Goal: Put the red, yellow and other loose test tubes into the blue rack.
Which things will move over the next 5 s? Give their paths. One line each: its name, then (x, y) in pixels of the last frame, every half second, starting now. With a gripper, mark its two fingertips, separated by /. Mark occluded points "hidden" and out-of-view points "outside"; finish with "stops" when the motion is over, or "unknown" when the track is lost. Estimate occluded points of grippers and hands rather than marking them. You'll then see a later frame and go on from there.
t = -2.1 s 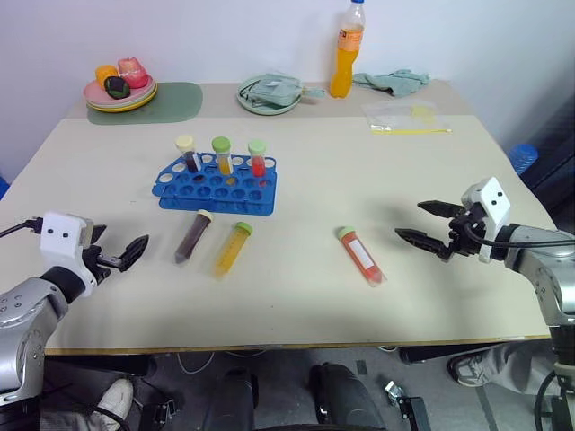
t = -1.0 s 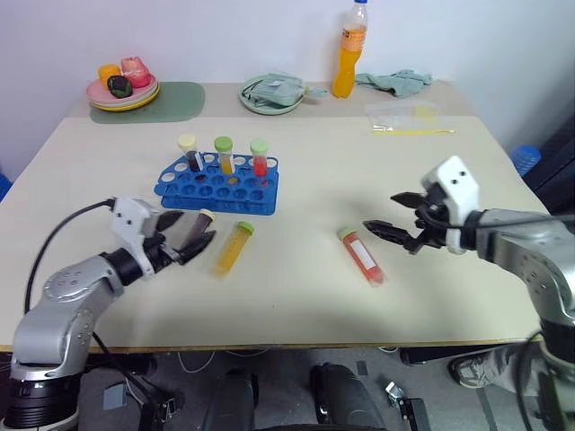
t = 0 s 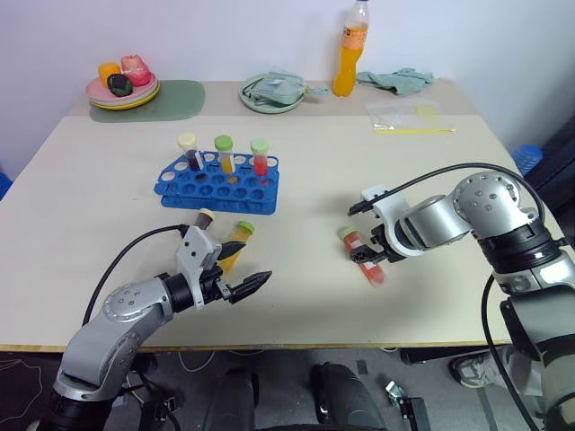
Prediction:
red test tube with green cap: (361, 257) (315, 205) (258, 164) (241, 163) (242, 168) (241, 169) (241, 169) (241, 168) (241, 170) (243, 177) (245, 185)
left gripper: (246, 243)/(272, 272) (217, 235)/(247, 258) (171, 211)/(208, 225) (157, 201)/(197, 212) (164, 204)/(204, 216) (165, 204)/(205, 216) (168, 204)/(207, 216) (169, 204)/(208, 217) (170, 204)/(209, 218) (173, 205)/(211, 219) (175, 206)/(213, 220)
right gripper: (372, 239)/(350, 257) (323, 196)/(305, 208) (267, 155)/(248, 165) (249, 153)/(230, 162) (249, 159)/(231, 168) (249, 161)/(230, 173) (257, 145)/(225, 166) (251, 153)/(226, 167) (247, 157)/(227, 169) (248, 157)/(225, 176) (250, 157)/(223, 183)

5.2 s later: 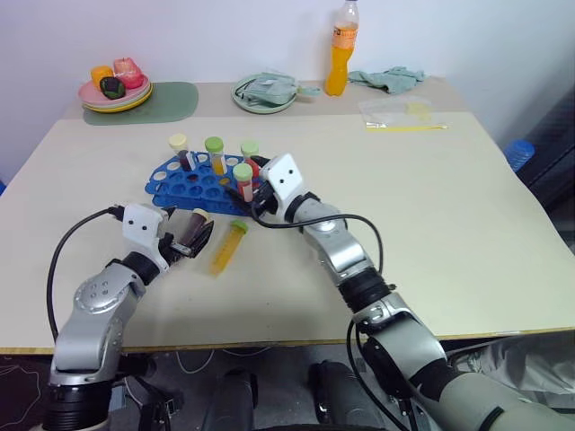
yellow test tube with green cap: (227, 248) (227, 248) (227, 248) (206, 224) (208, 164) (217, 157) (222, 160) (219, 163) (217, 165) (214, 172) (211, 183)
left gripper: (176, 207)/(214, 221) (206, 230)/(242, 241) (221, 242)/(246, 251) (200, 218)/(221, 224) (199, 154)/(220, 156) (207, 147)/(228, 147) (213, 149)/(233, 150) (209, 151)/(230, 152) (207, 152)/(227, 153) (204, 162)/(224, 162) (191, 161)/(223, 167)
right gripper: (251, 157)/(223, 186) (281, 194)/(271, 236) (295, 217)/(292, 264) (292, 216)/(286, 263) (284, 205)/(273, 248) (288, 199)/(274, 238) (292, 196)/(276, 235) stops

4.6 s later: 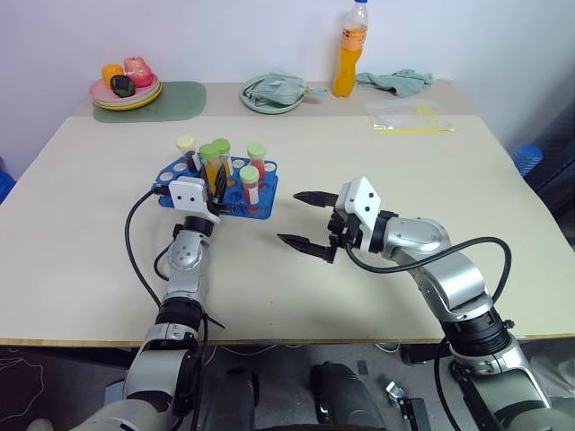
dark test tube with cream cap: hidden hidden (190, 235) (190, 235) (183, 222) (167, 188) (151, 141) (173, 166) stops
left gripper: (202, 165)/(223, 165) (189, 160)/(223, 167) (173, 204)/(199, 212) (176, 222)/(197, 231) (179, 212)/(195, 220) (162, 183)/(176, 189) (137, 138)/(159, 136) (163, 162)/(181, 163) stops
right gripper: (293, 196)/(277, 235) (292, 197)/(277, 236) (289, 195)/(275, 235) (287, 199)/(273, 239) (287, 203)/(272, 242) (287, 204)/(273, 244) (281, 202)/(267, 242) stops

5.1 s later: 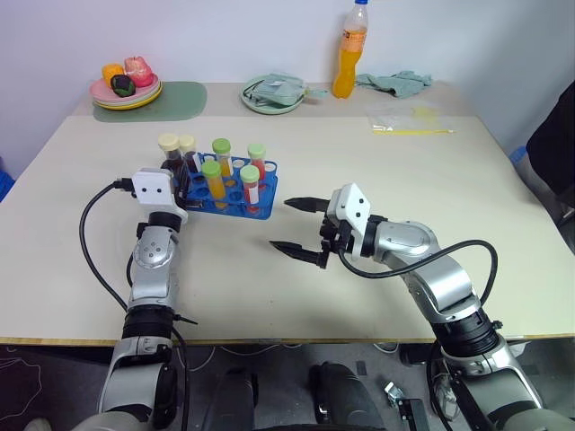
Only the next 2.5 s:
dark test tube with cream cap: (176, 165) (173, 167) (176, 166) (177, 169) (179, 174) (181, 180)
left gripper: (165, 161)/(185, 163) (162, 164)/(181, 165) (165, 163)/(184, 164) (157, 175)/(180, 179) (144, 197)/(172, 205) (131, 218)/(164, 231)
right gripper: (284, 202)/(269, 242) (284, 202)/(269, 242) (285, 202)/(269, 242) (309, 201)/(293, 238) (350, 198)/(332, 232) (391, 196)/(371, 226)

